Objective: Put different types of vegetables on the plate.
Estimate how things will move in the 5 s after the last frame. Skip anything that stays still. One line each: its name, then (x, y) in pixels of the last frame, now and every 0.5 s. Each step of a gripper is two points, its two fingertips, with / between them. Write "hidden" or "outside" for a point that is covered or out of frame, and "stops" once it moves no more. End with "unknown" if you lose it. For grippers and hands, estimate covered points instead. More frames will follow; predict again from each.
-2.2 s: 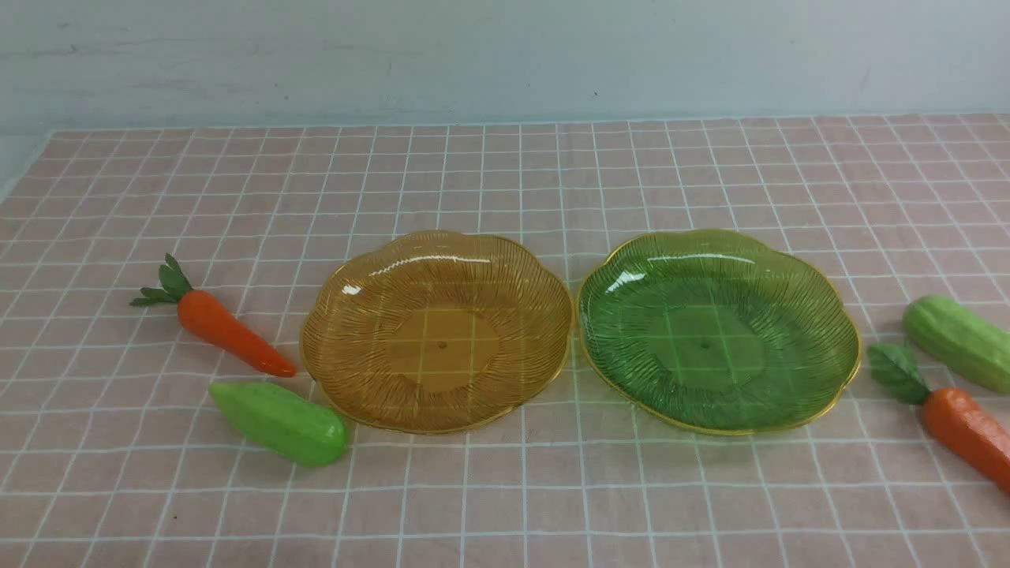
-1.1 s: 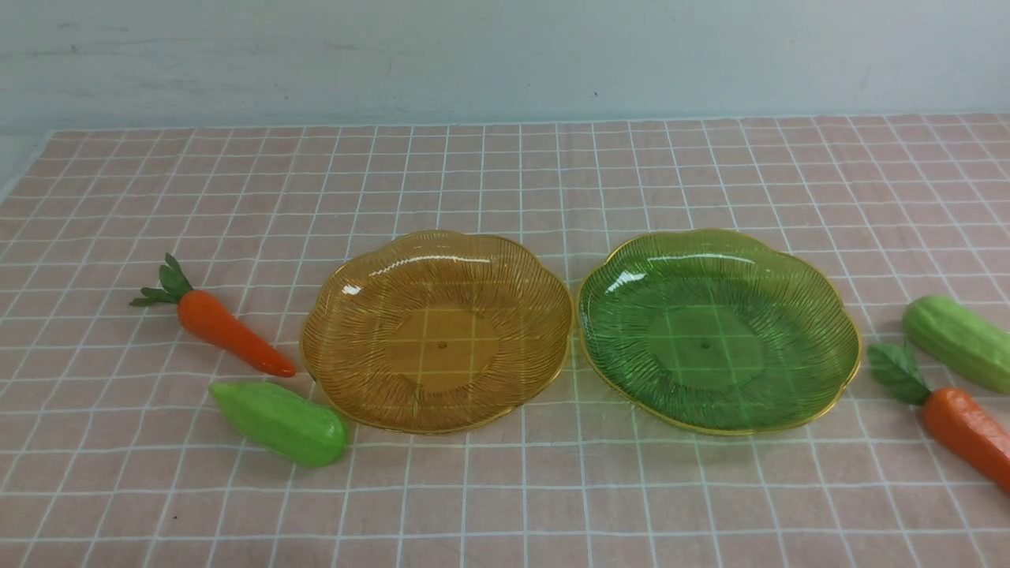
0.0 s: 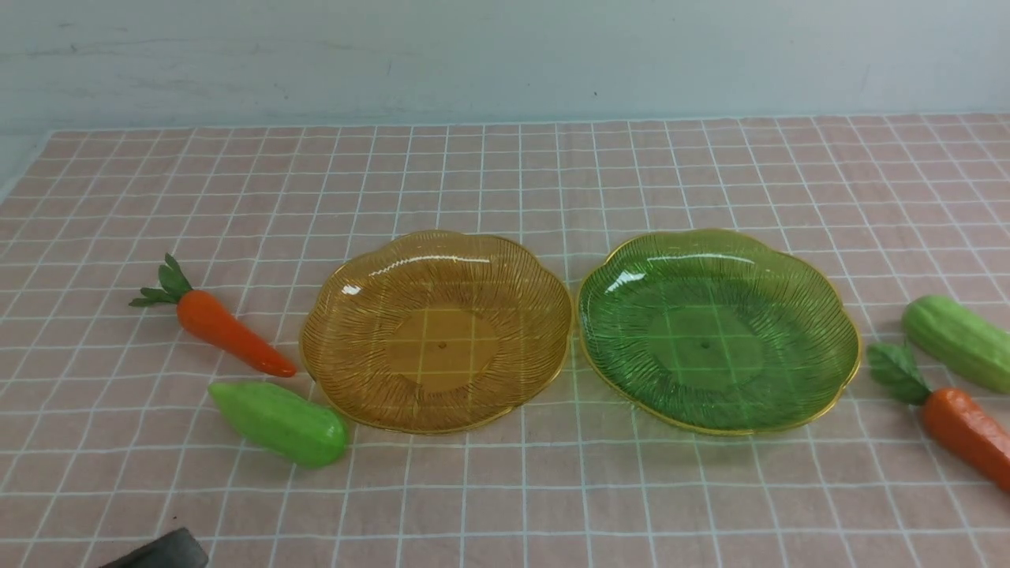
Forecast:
orange carrot with broad leaves: (956, 421) (956, 421) (956, 421) (971, 369) (802, 287) (742, 328) stops
green gourd: (961, 342) (961, 342) (961, 342) (961, 342) (961, 342) (961, 342) (964, 339) (953, 249) (617, 257) (425, 330) (367, 360)
left gripper: (183, 530)/(205, 555) outside outside outside outside outside outside outside outside outside (80, 389)/(189, 337)
right gripper: outside outside (953, 464)/(997, 423) (972, 420)/(1008, 388) (787, 308)/(830, 286) (858, 323)/(944, 295) (931, 346)/(985, 317) (918, 240)/(969, 218) (607, 234)/(650, 227) (525, 253)/(558, 240) (670, 277)/(694, 275)

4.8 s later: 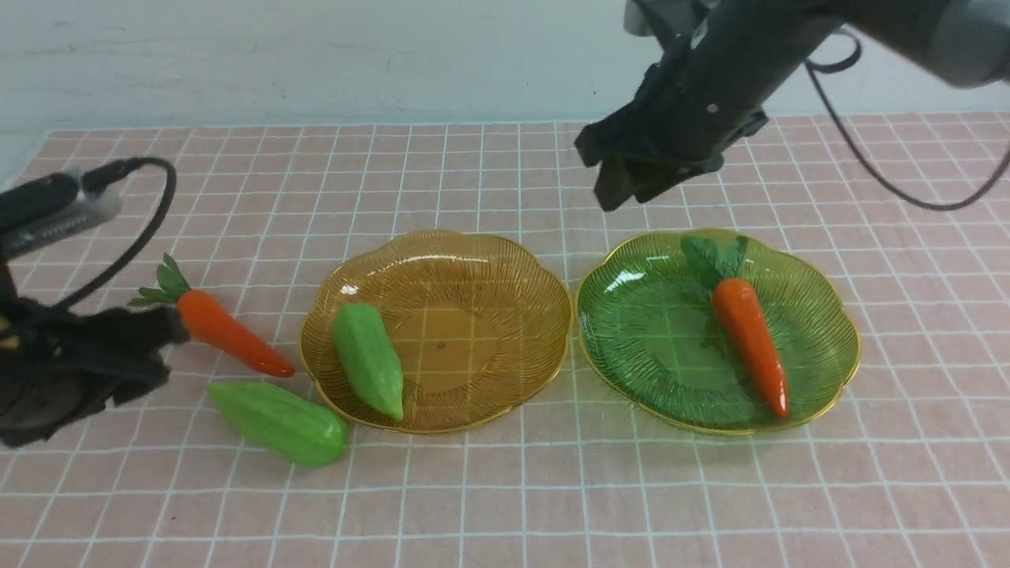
green gourd: (368, 360) (366, 360) (366, 360) (366, 360) (366, 360) (366, 360) (366, 360) (366, 360) (355, 366) (325, 360) (473, 333)
orange carrot with narrow leaves: (218, 322) (218, 323) (219, 318) (280, 275) (565, 252) (667, 308) (679, 323) stops
green gourd: (281, 423) (281, 423) (280, 423) (278, 424) (278, 424) (278, 424) (278, 424) (278, 424) (284, 447) (237, 405) (281, 376)
amber scalloped plate: (437, 331) (437, 331) (437, 331) (437, 331) (437, 331) (437, 331) (437, 331) (437, 331) (421, 323) (404, 344) (451, 338)
left gripper: (47, 429)/(158, 379) (128, 350)/(225, 299) (187, 345)/(241, 308) (249, 301)/(299, 282) (533, 275)/(581, 264) (494, 184)/(538, 176) (203, 335)/(234, 328) (200, 401)/(282, 342) (246, 437)/(311, 398) (205, 387)/(268, 366) (257, 349)/(322, 341)
right gripper: (608, 205)/(642, 197) (734, 355)/(747, 358) (742, 379)/(754, 383) (764, 384)/(777, 392) (874, 408)/(890, 433) (957, 421)/(974, 453) (970, 418)/(987, 452) (952, 402)/(967, 437) (933, 401)/(947, 435) (937, 432)/(953, 469) (944, 458)/(961, 494)

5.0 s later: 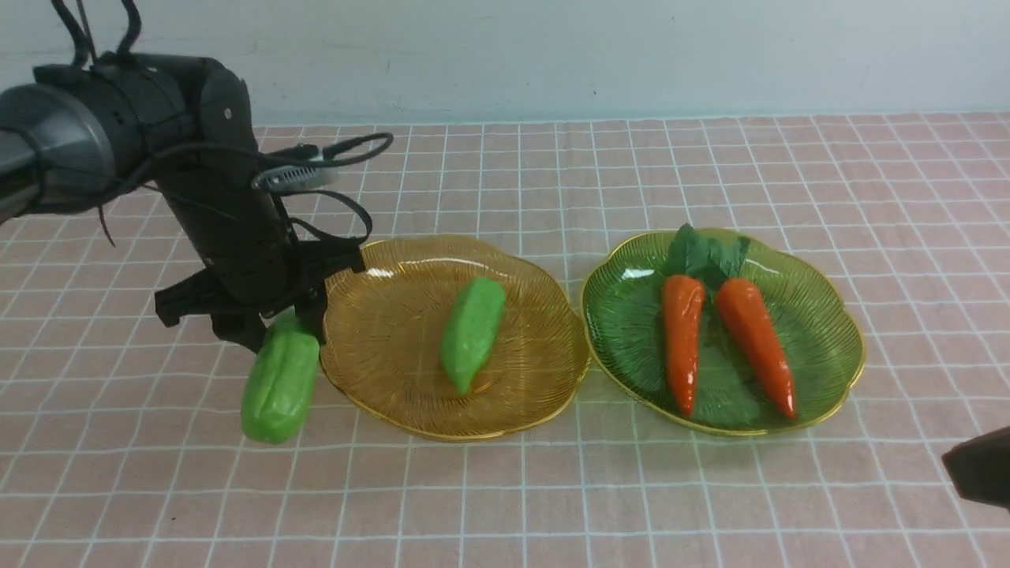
green gourd: (473, 333) (505, 338) (502, 341) (491, 357) stops
green gourd: (281, 376) (295, 409) (289, 411) (266, 428) (238, 454) (221, 463) (262, 309) (380, 363) stops
amber scalloped plate: (451, 338) (462, 353) (459, 357) (446, 371) stops
left gripper: (257, 349)/(322, 341) (273, 387)/(331, 379) (268, 388)/(328, 382) (247, 391)/(311, 388) (217, 366)/(303, 363) (187, 461)/(260, 461) (219, 360)/(290, 361) (324, 368)/(399, 364) (346, 325)/(357, 325) (287, 232)/(298, 232) (95, 327)/(145, 322)

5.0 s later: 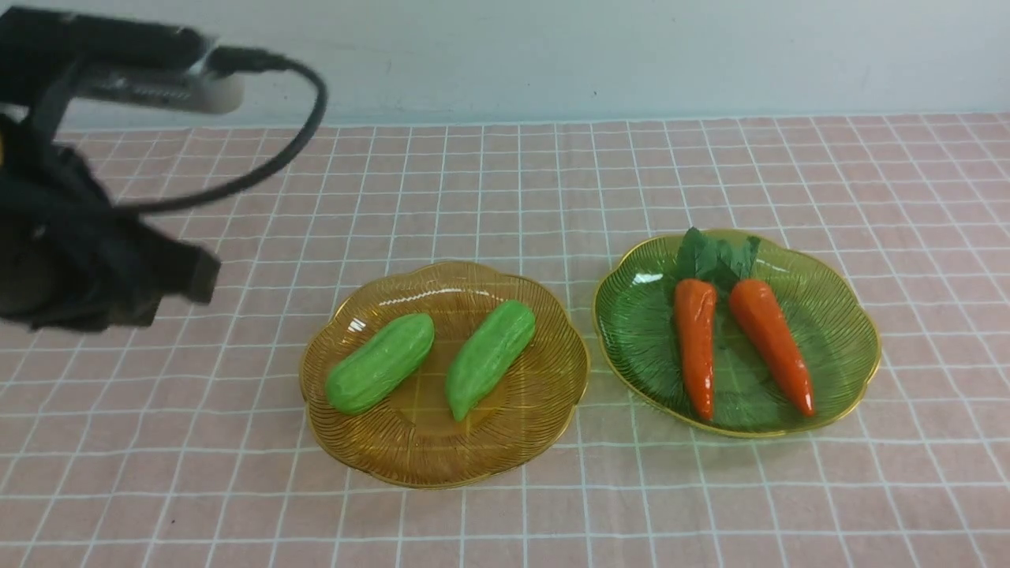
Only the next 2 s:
left gripper: (95, 327)/(145, 322) (108, 389)/(138, 403) (121, 447)/(142, 469) outside outside

